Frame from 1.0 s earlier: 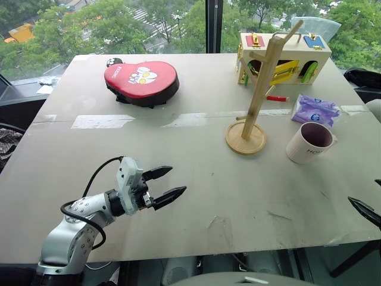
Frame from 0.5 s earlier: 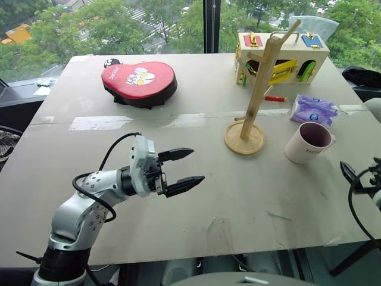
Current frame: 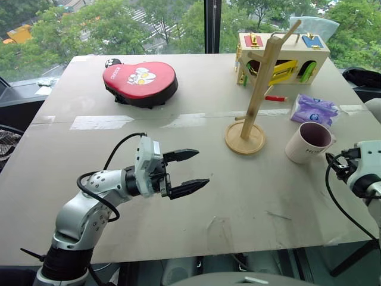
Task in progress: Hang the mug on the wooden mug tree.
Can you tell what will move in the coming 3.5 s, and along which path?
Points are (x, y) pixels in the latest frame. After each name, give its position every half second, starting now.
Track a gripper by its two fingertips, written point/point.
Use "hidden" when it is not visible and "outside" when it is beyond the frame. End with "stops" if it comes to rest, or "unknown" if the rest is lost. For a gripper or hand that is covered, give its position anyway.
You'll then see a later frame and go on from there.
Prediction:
pale pink mug: (309, 143) (309, 143) (303, 139) (299, 132) (277, 122) (276, 114) (271, 115) (271, 121)
left gripper: (199, 152)/(210, 180) (199, 153)/(209, 182) (199, 149)/(208, 179) (186, 132)/(199, 160) (167, 131)/(174, 161) (164, 137)/(172, 169) (162, 140)/(170, 171) (161, 141)/(169, 173)
right gripper: (326, 153)/(335, 155) (315, 149)/(326, 144) (309, 143)/(319, 136) (307, 136)/(317, 125) (288, 120)/(296, 108) (285, 110)/(293, 98) (287, 114)/(300, 99) (296, 123)/(313, 104)

